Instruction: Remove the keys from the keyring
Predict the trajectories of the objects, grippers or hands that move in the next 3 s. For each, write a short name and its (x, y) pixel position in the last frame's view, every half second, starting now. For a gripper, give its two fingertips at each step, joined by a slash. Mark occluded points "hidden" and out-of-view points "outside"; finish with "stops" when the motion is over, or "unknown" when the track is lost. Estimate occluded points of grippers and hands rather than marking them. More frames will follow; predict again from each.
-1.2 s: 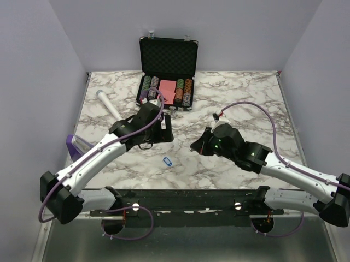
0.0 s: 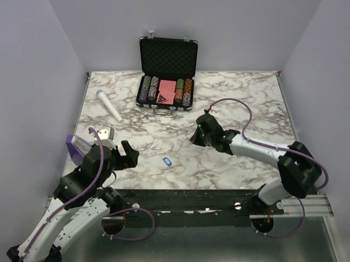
small metal keyring with key: (191, 142) (179, 141) hidden hidden hidden hidden hidden
robot's right gripper: (191, 139)/(191, 139) (174, 131)/(187, 133) (185, 139)/(201, 141) (196, 133)/(212, 134) (210, 140)/(224, 142) stops

